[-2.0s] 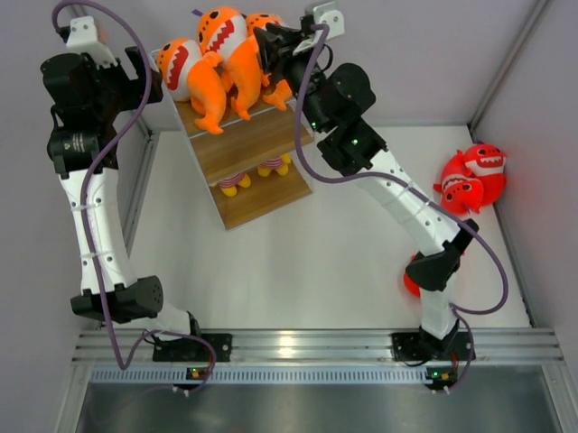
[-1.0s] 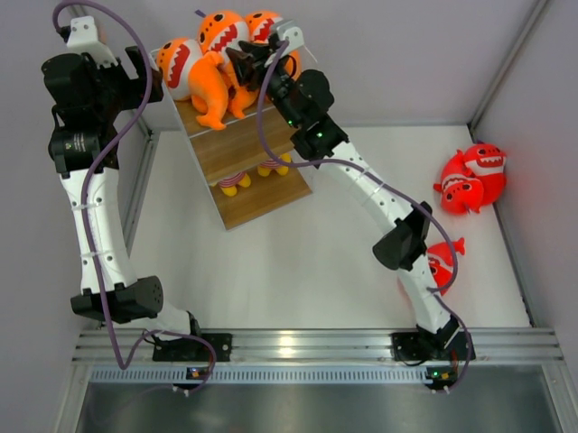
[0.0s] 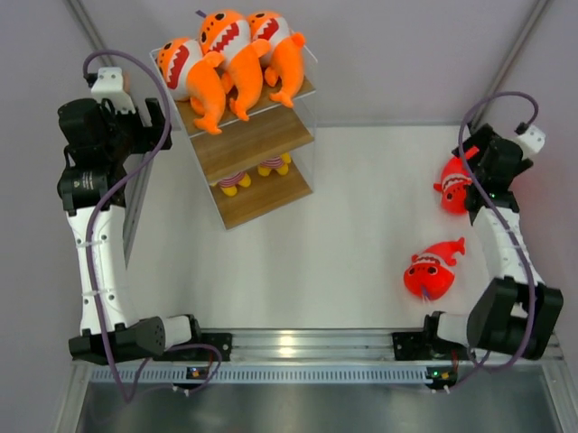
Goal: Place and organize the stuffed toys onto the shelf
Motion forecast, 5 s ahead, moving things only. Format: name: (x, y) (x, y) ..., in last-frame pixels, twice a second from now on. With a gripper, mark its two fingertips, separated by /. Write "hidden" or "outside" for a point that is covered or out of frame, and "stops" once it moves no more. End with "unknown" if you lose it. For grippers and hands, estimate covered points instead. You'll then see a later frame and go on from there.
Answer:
red shark plush: (459, 185) (456, 184) (451, 170) (389, 183) (285, 226) (245, 218) (235, 211) (227, 187) (228, 173) (230, 166) (230, 163)
robot's left gripper: (130, 125)/(169, 124) (130, 128)/(170, 129) (139, 138)/(178, 142) (158, 161)/(194, 170) (188, 174)/(215, 185) (216, 192)/(236, 212) (230, 204)/(230, 204) (217, 169)/(218, 169) (217, 161)/(218, 162) (217, 156)/(217, 156) (217, 151)/(218, 151)
robot's right gripper: (466, 142)/(493, 164) (454, 179)/(477, 201) (465, 179)/(466, 180) (387, 173)/(388, 172) (283, 237)/(283, 235) (246, 212)/(246, 210) (241, 207)/(239, 203) (267, 188)/(293, 155) (231, 208)/(247, 189) (203, 201)/(211, 187) (199, 200)/(204, 192)

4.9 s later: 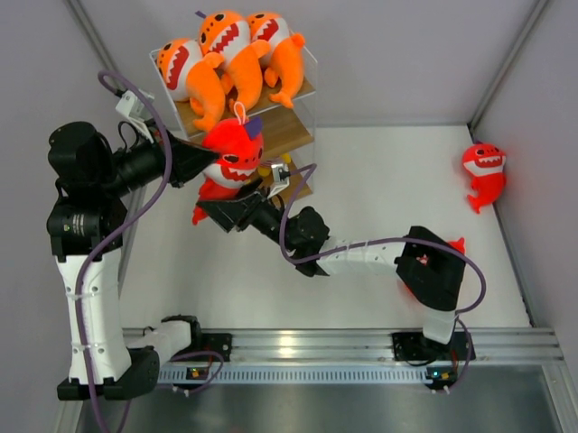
red shark plush: (230, 162) (235, 165) (256, 165) (286, 157) (278, 138) (269, 133) (284, 128) (281, 121) (276, 115) stops
robot's left gripper: (217, 151)/(218, 152) (204, 150)/(223, 158) (163, 149)/(198, 156) (158, 151)/(194, 158) stops
robot's right gripper: (198, 201)/(204, 192) (218, 197)/(218, 197) (280, 200)/(281, 199) (306, 188)/(309, 187) (293, 164)/(300, 162) (283, 146)/(300, 144) (300, 147)/(301, 147) (291, 127)/(292, 127) (283, 130)/(300, 132) (289, 138)/(301, 140) (289, 135)/(290, 135)

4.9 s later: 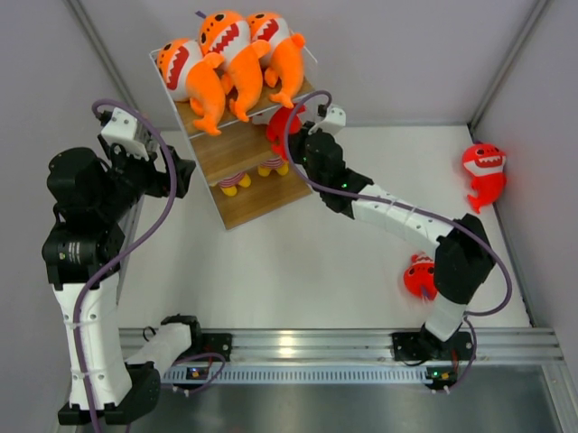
red shark plush: (485, 173) (485, 173) (485, 173) (485, 173) (485, 173) (483, 172) (474, 165) (474, 164) (471, 164) (470, 162) (456, 160)
robot's left gripper: (156, 153)/(193, 162) (156, 154)/(193, 162) (158, 156)/(194, 164) (159, 158)/(195, 166) (158, 156)/(194, 164) (151, 151)/(188, 158) (149, 153)/(186, 160) (145, 153)/(184, 160) (145, 153)/(183, 160) (138, 149)/(178, 157) (138, 148)/(178, 156)
robot's right gripper: (290, 136)/(291, 136) (284, 130)/(293, 132) (316, 132)/(348, 135) (472, 162)/(492, 186) (480, 190)/(494, 210) (483, 181)/(495, 197) (479, 188)/(479, 188) (421, 179)/(421, 179) (448, 174)/(464, 195) (448, 167)/(459, 185) (445, 179)/(446, 180)

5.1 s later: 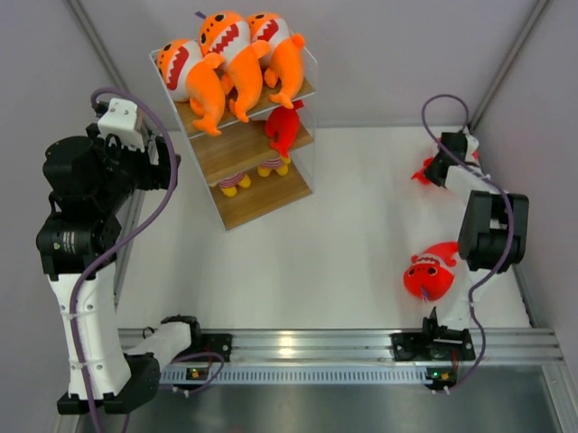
red shark plush: (451, 160) (338, 207) (322, 251) (303, 228) (283, 204) (265, 180) (251, 156) (244, 145) (241, 137) (248, 129) (243, 131)
robot's left gripper: (138, 148)/(178, 156) (142, 153)/(181, 161) (141, 155)/(180, 163) (140, 158)/(180, 166) (126, 186)/(165, 188) (130, 206)/(167, 208) (138, 204)/(174, 207) (158, 194)/(191, 202) stops
robot's right gripper: (429, 177)/(430, 178) (346, 256)/(347, 256) (342, 273)/(357, 267) (347, 265)/(348, 265) (331, 221)/(333, 221) (302, 188)/(303, 188) (284, 167)/(285, 166) (270, 152)/(280, 152) (263, 150)/(264, 150) (272, 138)/(273, 138) (256, 143)/(259, 144)

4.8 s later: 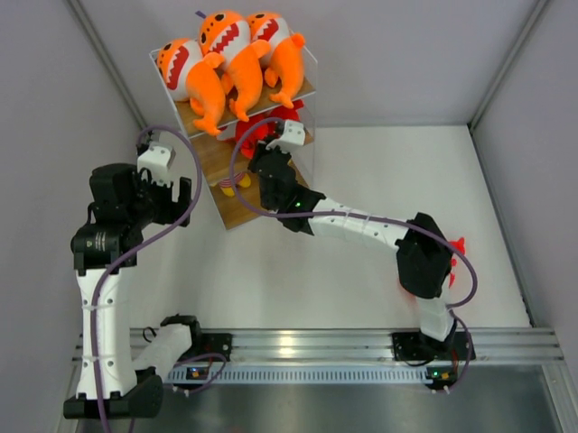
red shark plush: (432, 270) (432, 270) (432, 270) (432, 270) (412, 262) (292, 245) (256, 250) (244, 248) (232, 229) (226, 219) (225, 208)
robot's left gripper: (158, 195)/(192, 203) (158, 196)/(191, 204) (157, 196)/(190, 204) (158, 198)/(191, 206) (159, 200)/(192, 208) (165, 201)/(196, 210) (206, 222)/(228, 244) (220, 226)/(232, 238) (220, 215)/(220, 215) (224, 204)/(224, 204) (228, 207)/(228, 207)
robot's right gripper: (259, 141)/(260, 141) (244, 143)/(266, 147) (304, 147)/(341, 147) (429, 232)/(453, 256) (404, 247)/(408, 251) (280, 240)/(281, 240) (252, 249)/(252, 248) (243, 247)/(243, 247) (255, 252)/(267, 226) (245, 243)/(257, 221) (230, 224)/(233, 219)

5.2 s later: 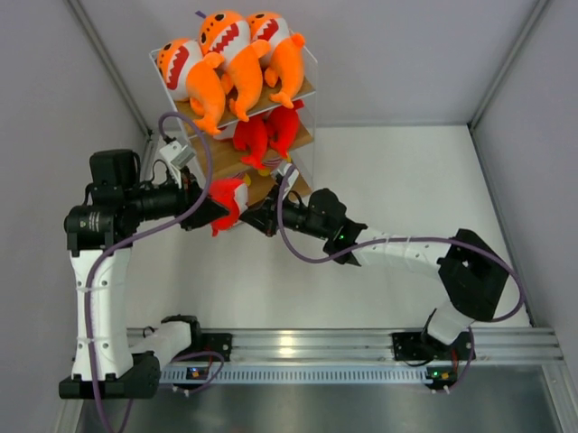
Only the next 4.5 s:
red shark plush: (227, 202) (238, 214) (235, 228) (230, 224) (224, 208) (225, 191) (229, 182) (240, 171) (253, 163) (238, 180)
robot's left gripper: (226, 207)/(229, 211) (201, 196)/(227, 211) (204, 192)/(228, 210) (222, 206)/(222, 206) (214, 189)/(215, 190) (212, 173)/(213, 173) (212, 168)/(213, 168) (172, 164)/(208, 173) (127, 170)/(171, 172) (125, 171)/(169, 173)
robot's right gripper: (237, 214)/(237, 213) (268, 202)/(268, 201) (252, 213)/(252, 212) (240, 214)/(240, 214) (274, 197)/(302, 163) (244, 230)/(255, 203) (227, 227)/(229, 211) (245, 190)/(246, 189) (276, 182)/(277, 181) (267, 198)/(268, 196)

